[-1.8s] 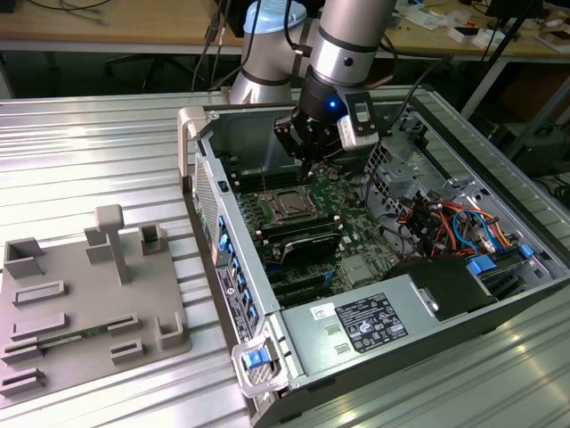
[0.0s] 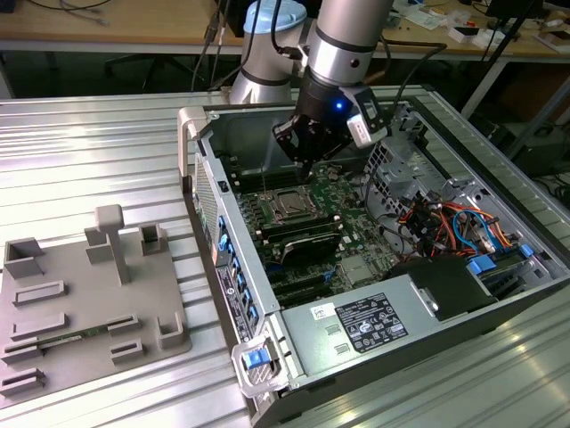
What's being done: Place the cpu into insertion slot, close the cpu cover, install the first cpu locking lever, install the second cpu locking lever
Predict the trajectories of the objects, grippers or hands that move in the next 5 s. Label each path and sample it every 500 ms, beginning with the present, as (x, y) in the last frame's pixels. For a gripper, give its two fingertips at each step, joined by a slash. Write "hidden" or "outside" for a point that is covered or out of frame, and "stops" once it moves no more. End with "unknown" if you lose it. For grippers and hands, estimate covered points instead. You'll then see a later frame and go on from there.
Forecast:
gripper: (303, 174)/(303, 174) (300, 174)/(300, 174) (295, 175)/(294, 175) (289, 175)/(288, 175) (283, 176)/(283, 176) (282, 176)/(281, 176) (280, 176)/(280, 176) (279, 176)/(278, 177) (276, 177)/(276, 177) (271, 178)/(271, 178) (267, 178)/(267, 178)

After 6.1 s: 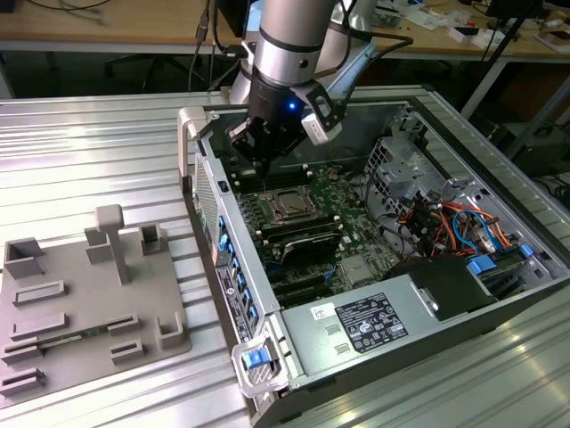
metal CPU locking lever: (264, 180) (264, 180) (265, 179) (268, 179) (271, 179) (274, 181) (278, 182) stops
gripper: (264, 172)/(264, 172) (263, 169)/(263, 169) (267, 167)/(267, 167) (275, 166)/(275, 166) (282, 165)/(281, 165) (288, 164)/(288, 165) (293, 164)/(293, 164) stops

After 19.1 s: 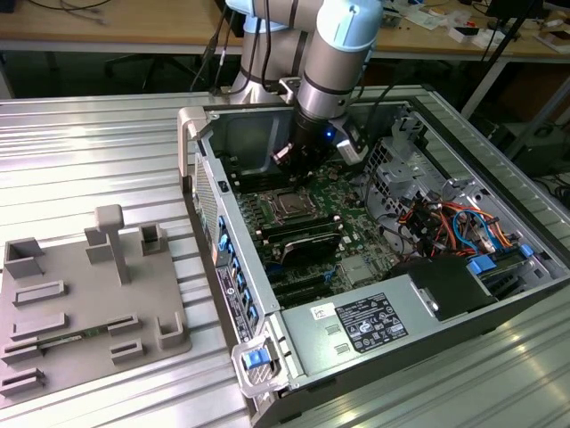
gripper: (296, 183)/(296, 183) (296, 182)/(295, 182) (297, 178)/(296, 178) (298, 175)/(297, 175) (298, 176)/(298, 176) (299, 177)/(298, 177) (299, 177)/(298, 177) (299, 177)/(298, 177) (300, 173)/(299, 173) (301, 173)/(301, 173) (304, 177)/(304, 177)

